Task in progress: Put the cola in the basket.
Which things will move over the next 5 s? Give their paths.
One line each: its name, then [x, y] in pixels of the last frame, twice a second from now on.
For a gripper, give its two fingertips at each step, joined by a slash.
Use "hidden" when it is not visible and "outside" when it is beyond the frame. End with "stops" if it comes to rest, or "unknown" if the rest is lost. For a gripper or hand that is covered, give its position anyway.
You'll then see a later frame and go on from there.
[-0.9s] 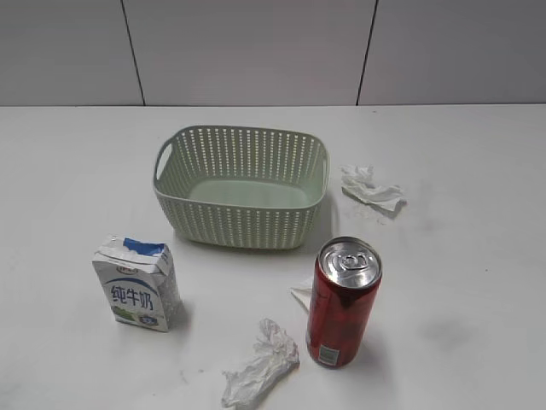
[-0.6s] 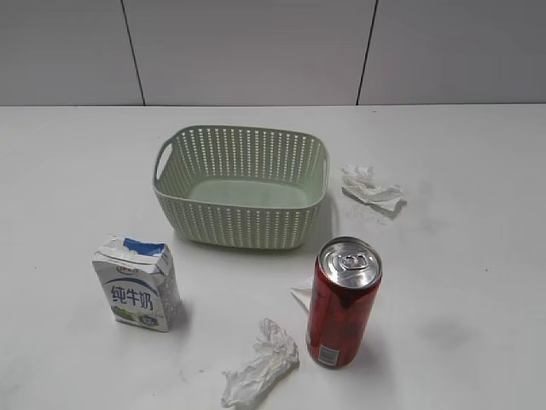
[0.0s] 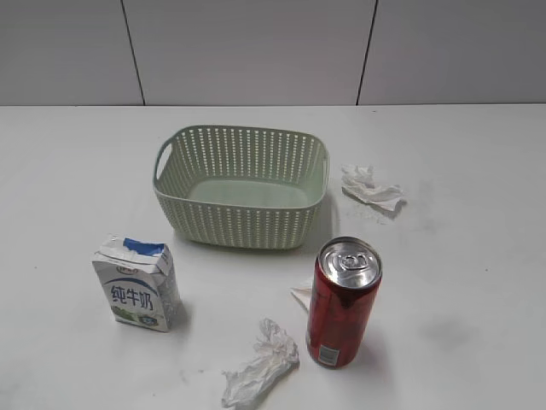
red cola can: [344, 302] [344, 302] [344, 302] [344, 302] [344, 302] [344, 302] [344, 302] [330, 252] [317, 202] [288, 132] [271, 130]
robot's right gripper: outside outside outside outside [420, 198]/[470, 169] [337, 264]/[385, 228] [317, 296]/[362, 263] [324, 311]/[365, 283] [327, 274]/[364, 241] [264, 96]/[301, 64] [264, 145]/[279, 112]

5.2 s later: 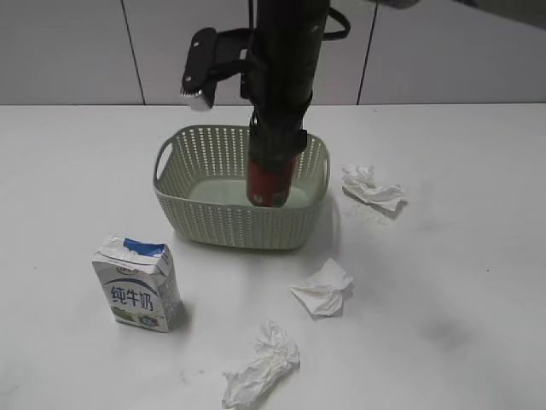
red cola can: [272, 154] [262, 155] [253, 155] [248, 155] [243, 154] stops
robot's right gripper: [271, 167]/[272, 132] [259, 174]/[257, 140] [256, 174]/[254, 139] [247, 164]/[246, 124] [232, 128]/[234, 84] [227, 38]/outside outside outside outside outside outside

